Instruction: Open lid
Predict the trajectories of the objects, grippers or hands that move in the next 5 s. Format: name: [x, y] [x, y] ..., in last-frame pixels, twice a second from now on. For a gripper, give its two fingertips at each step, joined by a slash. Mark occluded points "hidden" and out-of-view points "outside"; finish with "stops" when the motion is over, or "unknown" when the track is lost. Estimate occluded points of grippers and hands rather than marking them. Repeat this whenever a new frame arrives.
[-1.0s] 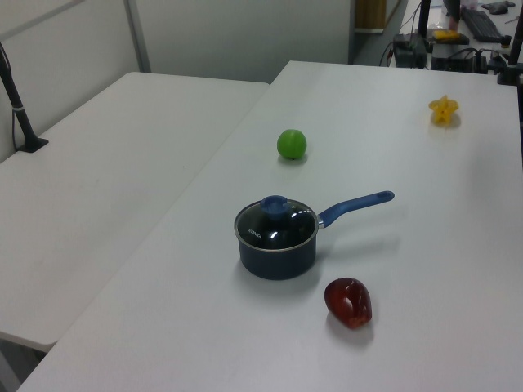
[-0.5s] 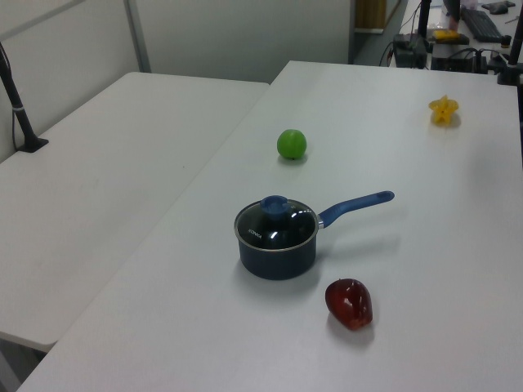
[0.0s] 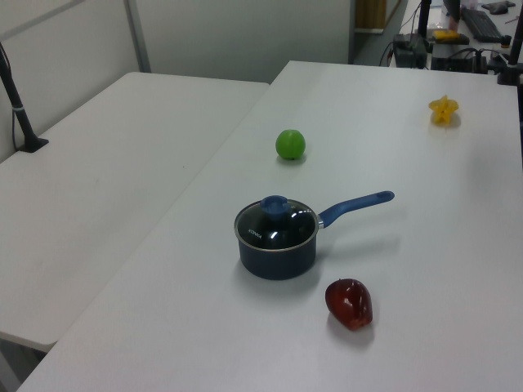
gripper: outside/[428, 3] [430, 4]/[415, 11] [382, 49]/[365, 58] [341, 117]/[306, 123] [323, 154]/[283, 158] [310, 188]/[270, 194] [302, 195]/[263, 200] [295, 203]/[262, 208] [293, 203]/[258, 207] [290, 203]/[254, 208] [282, 208]/[258, 212]

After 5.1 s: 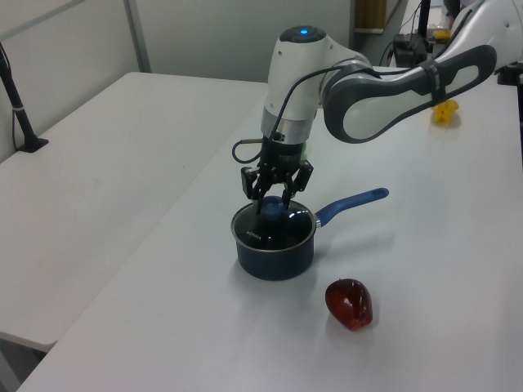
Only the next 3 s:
glass lid with blue knob: [273, 224] [293, 187] [335, 135] [373, 142] [363, 166] [352, 180] [351, 182]
gripper: [282, 208]/[258, 212] [287, 170]/[262, 173] [342, 118]/[322, 122] [377, 127]/[364, 133] [367, 153]/[355, 159] [356, 169]/[344, 175] [357, 158]/[338, 167]

